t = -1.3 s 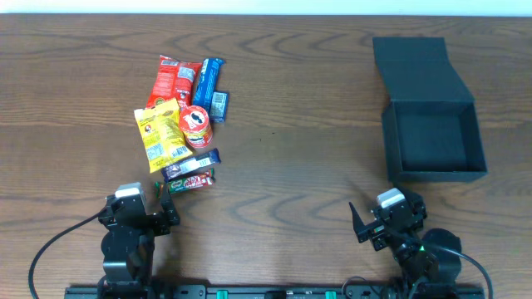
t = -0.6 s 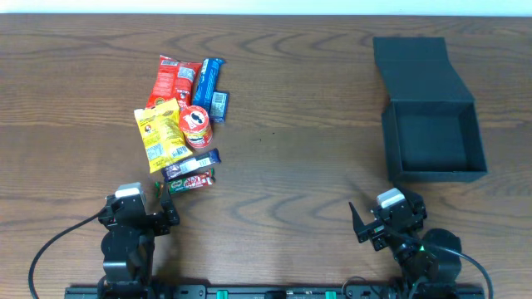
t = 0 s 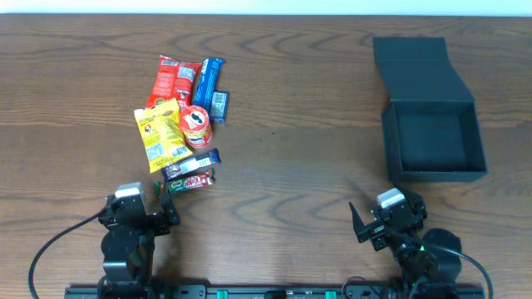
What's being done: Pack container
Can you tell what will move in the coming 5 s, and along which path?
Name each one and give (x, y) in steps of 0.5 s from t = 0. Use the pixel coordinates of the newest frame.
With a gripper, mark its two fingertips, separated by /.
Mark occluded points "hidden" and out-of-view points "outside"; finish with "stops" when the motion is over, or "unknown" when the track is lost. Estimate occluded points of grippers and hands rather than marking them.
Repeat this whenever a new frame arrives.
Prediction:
dark box with hinged lid: (428, 111) (428, 111) (428, 111) (428, 111) (428, 111) (428, 111) (417, 110) (362, 99) (317, 94) (296, 96) (297, 96)
robot's right gripper: (352, 204)/(392, 184) (352, 204)/(392, 184) (341, 202)/(372, 192) (354, 182)/(378, 191) (371, 134)/(413, 142) (392, 142)/(407, 143) (392, 137)/(392, 137) (332, 126)/(332, 126) (284, 118)/(284, 118) (261, 121)/(261, 121) (243, 117)/(272, 119)

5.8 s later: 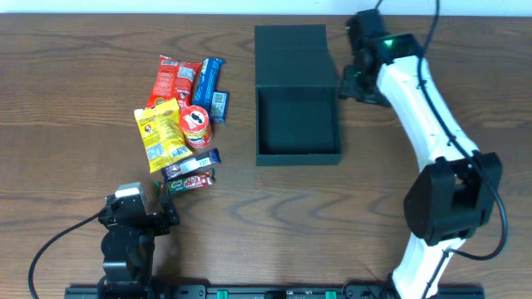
robot's left gripper: (123, 192)/(165, 186) (123, 192)/(165, 186) (123, 192)/(165, 186) (123, 192)/(165, 186) (123, 192)/(165, 186) (132, 191)/(172, 185) (157, 172)/(190, 173) (135, 154)/(178, 151) (171, 145)/(205, 142) (172, 130)/(205, 123) (175, 125)/(210, 120)
robot's right gripper: (350, 93)/(377, 99) (329, 115)/(349, 116) (337, 128)/(337, 128) (332, 128)/(340, 128) (314, 100)/(353, 101) (317, 52)/(360, 51) (308, 62)/(350, 57) (336, 45)/(379, 44) (369, 20)/(413, 23) (377, 14)/(422, 17) (375, 14)/(420, 17)

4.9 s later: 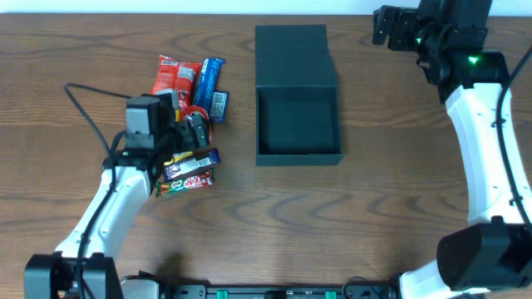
small red Pringles can: (195, 126) (195, 126) (195, 126) (195, 125) (198, 106) (244, 104) (283, 116) (281, 131) (280, 139) (277, 137) (273, 124)
robot's left gripper: (174, 128)/(208, 122) (175, 128)/(210, 125) (178, 125)/(208, 123) (179, 120)/(206, 118) (181, 102)/(205, 102) (225, 92)/(251, 98) (277, 102)/(301, 111) (274, 119)/(296, 122) (270, 122)/(290, 122) (264, 125)/(287, 126) (260, 121)/(288, 122)
robot's right gripper: (375, 14)/(420, 17) (375, 14)/(419, 17) (375, 14)/(419, 17) (375, 13)/(419, 16) (375, 13)/(419, 16) (387, 14)/(431, 19) (406, 25)/(449, 33) (406, 33)/(449, 42) (406, 35)/(448, 44) stops

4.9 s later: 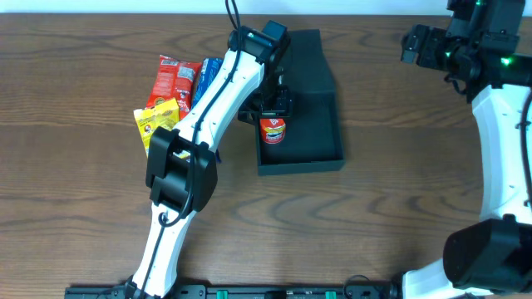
small red Pringles can: (273, 124) (273, 124) (278, 123) (283, 127) (298, 127) (298, 127) (299, 127) (300, 127) (300, 127) (299, 128) (298, 131)
robot's left gripper: (259, 122)/(288, 123) (256, 116)/(285, 118) (264, 122)/(294, 128) (277, 127)/(306, 137) (290, 129)/(318, 143) (285, 115)/(317, 132) (285, 110)/(318, 127) (287, 115)/(316, 131) (292, 114)/(320, 128) (293, 118)/(317, 130) (291, 122)/(312, 132)

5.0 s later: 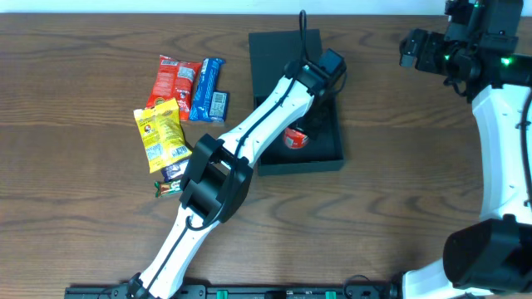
small red Pringles can: (298, 131) (270, 128) (270, 121) (272, 110) (263, 129) (236, 154) (229, 170) (261, 140) (268, 140) (268, 143) (268, 145)
robot's left gripper: (291, 122)/(312, 132) (260, 123)/(284, 131) (258, 117)/(281, 124) (261, 99)/(285, 107) (253, 129)/(276, 138) (227, 140)/(252, 151) (206, 166)/(231, 179) (255, 127)/(277, 138) (260, 130)/(282, 141) (261, 135)/(282, 146) (260, 145)/(279, 155)
robot's right gripper: (403, 44)/(445, 53) (402, 44)/(444, 53) (400, 44)/(442, 53) (401, 44)/(442, 53) (400, 45)/(442, 54) (399, 48)/(441, 57) (395, 60)/(436, 70) (388, 67)/(429, 75) (388, 68)/(429, 77) stops

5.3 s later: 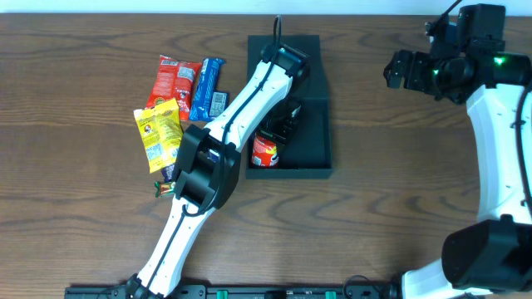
small red Pringles can: (267, 146) (268, 146) (270, 142) (271, 141) (271, 141) (269, 141) (262, 139) (257, 138) stops
robot's left gripper: (260, 145)/(279, 155) (259, 142)/(281, 153) (260, 135)/(286, 149) (270, 111)/(297, 123) (294, 126)/(295, 126) (294, 142)/(295, 142) (275, 132)/(276, 132) (279, 121)/(280, 122) (214, 51)/(214, 51) (139, 67)/(140, 67) (157, 111)/(158, 111)

